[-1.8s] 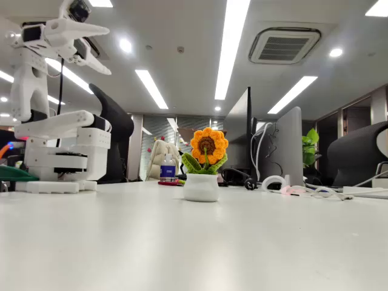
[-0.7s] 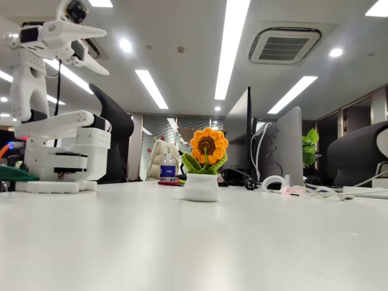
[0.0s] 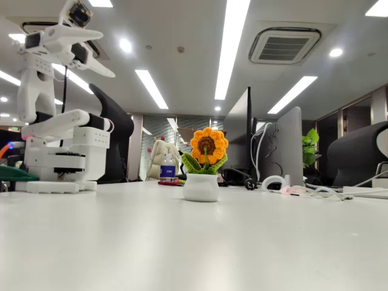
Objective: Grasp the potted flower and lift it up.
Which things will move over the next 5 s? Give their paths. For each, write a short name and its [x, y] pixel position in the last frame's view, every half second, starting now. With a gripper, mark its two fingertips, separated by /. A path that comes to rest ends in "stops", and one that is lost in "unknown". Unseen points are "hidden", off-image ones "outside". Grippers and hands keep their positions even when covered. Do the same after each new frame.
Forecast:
gripper: [100, 39]/[102, 90] [100, 39]/[103, 91] [117, 39]/[111, 93] [146, 45]/[130, 97] [168, 66]/[142, 112] [184, 98]/[154, 129] [194, 126]/[160, 146] [202, 140]/[166, 156] [208, 148]/[170, 163] [209, 150]/[171, 164] [210, 154]/[177, 166]

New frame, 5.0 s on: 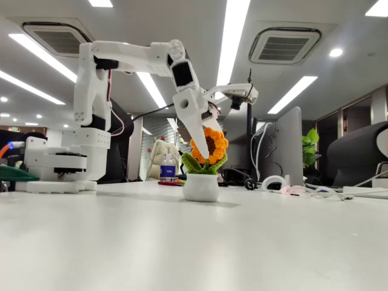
crocheted orange flower in white pot: [204, 165] [204, 165] [203, 164] [202, 164] [198, 137] [186, 102] [162, 74] [144, 57] [134, 48] [129, 43] [126, 42]
gripper: [210, 154]/[177, 166] [210, 160]/[187, 167] [211, 161]/[199, 164] [211, 160]/[209, 160] [209, 132]/[207, 133] [190, 90]/[188, 92] [157, 60]/[157, 62] [138, 46]/[138, 48] [128, 40]/[128, 42] [121, 34]/[121, 35] [120, 32]/[120, 34]

